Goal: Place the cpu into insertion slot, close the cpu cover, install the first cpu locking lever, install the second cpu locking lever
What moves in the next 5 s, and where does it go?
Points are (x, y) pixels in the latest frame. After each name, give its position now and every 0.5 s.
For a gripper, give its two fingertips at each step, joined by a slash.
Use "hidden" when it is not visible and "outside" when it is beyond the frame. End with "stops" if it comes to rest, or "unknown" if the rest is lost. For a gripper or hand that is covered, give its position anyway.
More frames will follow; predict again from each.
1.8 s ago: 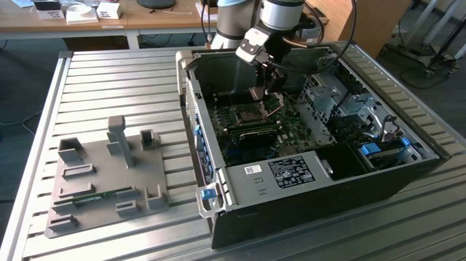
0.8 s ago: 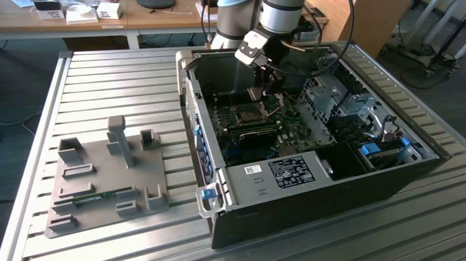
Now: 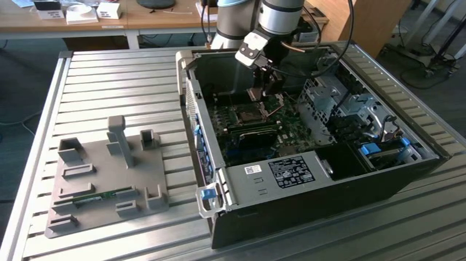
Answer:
square CPU chip: (256, 94) (255, 94) (255, 95) (254, 97) (254, 98) (253, 99) (253, 99) stops
gripper: (265, 101)/(259, 89) (265, 101)/(259, 89) (264, 101)/(258, 90) (264, 104)/(258, 92) (263, 104)/(257, 92) (262, 106)/(257, 94) (262, 106)/(257, 94) stops

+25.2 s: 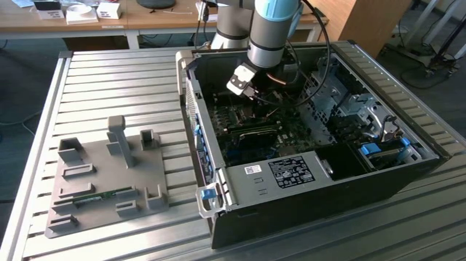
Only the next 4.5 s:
gripper: (256, 121)/(250, 106) (257, 118)/(250, 104) (257, 116)/(250, 102) (257, 116)/(250, 101) (257, 116)/(250, 101) (256, 115)/(251, 104) (255, 112)/(252, 107) stops

